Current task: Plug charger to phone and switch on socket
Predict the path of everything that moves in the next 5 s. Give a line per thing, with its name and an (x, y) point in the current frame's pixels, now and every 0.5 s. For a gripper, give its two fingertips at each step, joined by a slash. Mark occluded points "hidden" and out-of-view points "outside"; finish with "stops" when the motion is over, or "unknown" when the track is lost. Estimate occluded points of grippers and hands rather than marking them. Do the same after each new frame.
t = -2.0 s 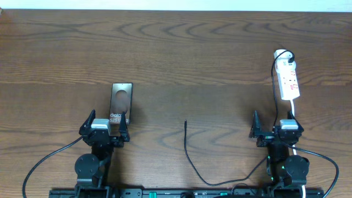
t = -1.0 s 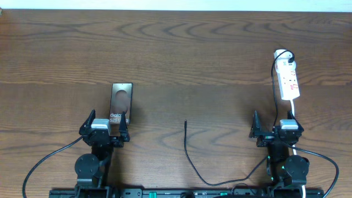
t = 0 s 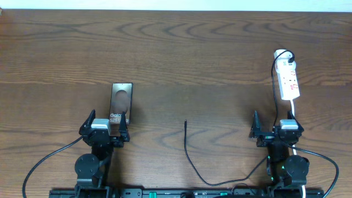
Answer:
robot's left gripper: (98, 112)/(124, 114) (98, 112)/(124, 114) (98, 112)/(124, 114) (97, 111)/(123, 113) (88, 94)/(118, 96) (96, 73)/(123, 74) (108, 82)/(128, 82) (106, 83)/(131, 83) (107, 88)/(132, 89) (109, 96)/(134, 96) (106, 97)/(131, 97)

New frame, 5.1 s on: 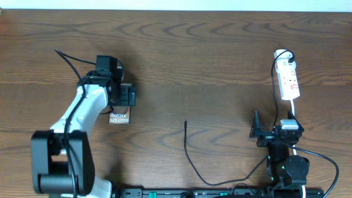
robot's left gripper: (106, 98)/(131, 99) (110, 105)/(134, 106) stops

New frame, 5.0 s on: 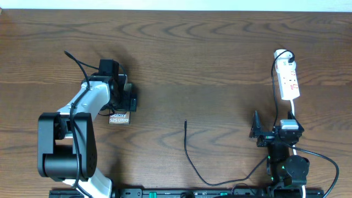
Galaxy smartphone: (121, 103) (121, 103) (121, 103) (121, 103) (120, 103) (120, 103) (120, 103) (120, 103) (120, 103) (120, 102) (121, 90)
robot's left gripper: (110, 105)/(133, 107) (110, 105)/(133, 107) (111, 105)/(132, 107) (111, 106)/(131, 107) (112, 106)/(131, 107) (112, 106)/(131, 107) (113, 106)/(130, 107) (113, 106)/(130, 107) (113, 106)/(130, 107) (113, 105)/(130, 106) (113, 92)/(130, 93)

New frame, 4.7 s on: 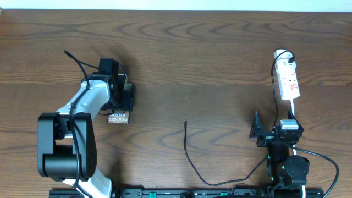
Galaxy smartphone: (120, 103) (121, 81) (134, 80) (135, 80) (136, 80) (137, 80) (137, 80) (126, 90) (114, 106) (114, 106) (123, 100)
robot's left gripper: (113, 105)/(130, 106) (115, 85)/(133, 84) (136, 88)/(146, 74) (147, 91)/(148, 70) (145, 90)/(144, 68) (145, 90)/(144, 68) (145, 90)/(144, 68) (133, 98)/(133, 78) (117, 115)/(118, 95) (116, 115)/(117, 95) (124, 109)/(127, 90)
robot's right gripper: (257, 112)/(288, 112) (257, 112)/(288, 112) (257, 112)/(288, 112) (257, 112)/(288, 112) (257, 112)/(288, 112) (257, 112)/(288, 112) (257, 112)/(288, 112) (257, 112)/(288, 112) (257, 112)/(288, 112) (257, 112)/(288, 112) (247, 113)/(276, 107)

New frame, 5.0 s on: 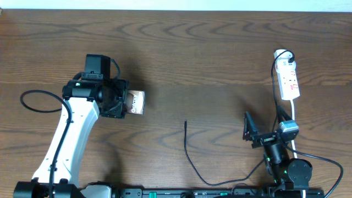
Galaxy smartphone: (123, 100) (122, 100) (122, 99) (124, 99) (134, 98) (144, 98) (153, 98) (158, 99) (159, 100) stops
robot's left gripper: (124, 109)/(127, 90) (123, 108)/(126, 88) (123, 108)/(126, 89) (123, 108)/(126, 89) (132, 107)/(136, 89) (145, 108)/(148, 89) (156, 107)/(160, 88) (160, 108)/(164, 89) (163, 109)/(164, 90) stops
robot's right gripper: (247, 113)/(276, 107) (240, 100)/(265, 92) (214, 85)/(216, 80) (201, 87)/(202, 91) (182, 92)/(186, 94) (177, 91)/(184, 93) (173, 90)/(182, 93) (172, 91)/(181, 93) (166, 95)/(176, 96) (161, 100)/(171, 100) (162, 100)/(169, 100)

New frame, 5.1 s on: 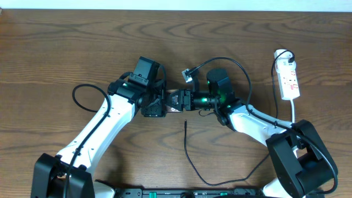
Galaxy smartphone: (162, 101) (162, 101) (162, 101) (162, 101) (163, 100) (166, 99) (172, 96) (177, 92) (182, 87) (191, 71) (186, 56)
robot's left gripper: (165, 110)/(166, 91) (165, 110)/(166, 91) (166, 111)/(166, 91) (166, 111)/(166, 91) (166, 110)/(167, 90) (167, 109)/(168, 90) (171, 108)/(172, 88) (167, 110)/(168, 85) (163, 106)/(170, 82) (159, 83)/(172, 64) (156, 53)/(164, 36)
robot's right gripper: (162, 100)/(169, 100) (164, 100)/(168, 100) (165, 100)/(167, 100) (166, 100)/(167, 100) (167, 99)/(167, 99) (169, 98)/(170, 98) (175, 97)/(176, 97) (182, 92)/(182, 92) (184, 89)/(185, 89) (202, 72)/(202, 72) (195, 53)/(195, 53)

